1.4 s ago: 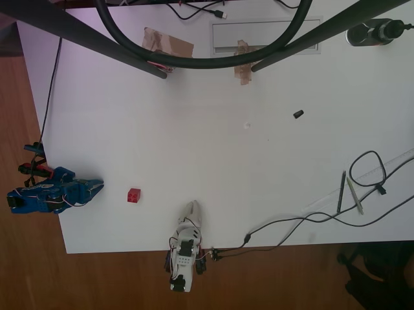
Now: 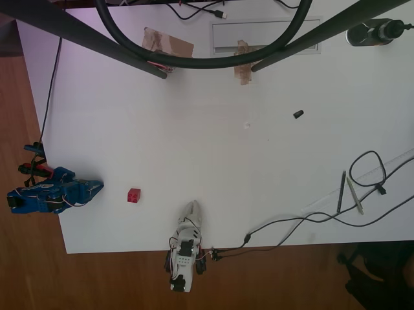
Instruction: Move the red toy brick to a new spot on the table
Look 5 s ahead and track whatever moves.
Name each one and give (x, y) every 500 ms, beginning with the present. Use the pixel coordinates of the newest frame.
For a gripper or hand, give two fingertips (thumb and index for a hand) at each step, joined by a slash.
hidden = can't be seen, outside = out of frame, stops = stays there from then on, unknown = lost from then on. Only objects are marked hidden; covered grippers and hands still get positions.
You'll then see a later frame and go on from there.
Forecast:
red toy brick: (134, 195) (134, 195) (134, 195) (134, 195) (134, 195) (129, 207) (122, 226) (102, 243) (89, 238) (86, 237) (86, 237)
human hand: outside outside outside (72, 1)/(94, 3) (83, 2)/(105, 5) (76, 9)/(96, 17) (55, 21)/(71, 33) (36, 25)/(49, 37) (30, 21)/(43, 33) (27, 18)/(41, 30) outside
gripper: (106, 183)/(106, 183) (106, 183)/(106, 183) (111, 192)/(111, 192) (129, 204)/(131, 195) (135, 205)/(139, 190) (135, 202)/(137, 195) (130, 223)/(135, 217) (95, 252)/(102, 248) (83, 240)/(91, 236) (87, 257)/(102, 250) (113, 205)/(113, 203)

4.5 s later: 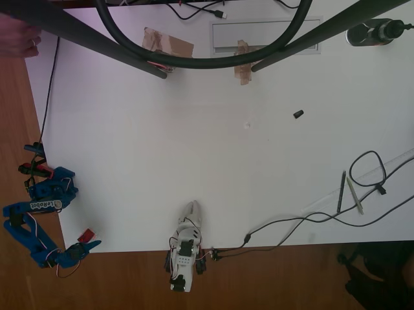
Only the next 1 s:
gripper: (87, 257)/(102, 250) (113, 205)/(113, 203) (105, 182)/(105, 182)

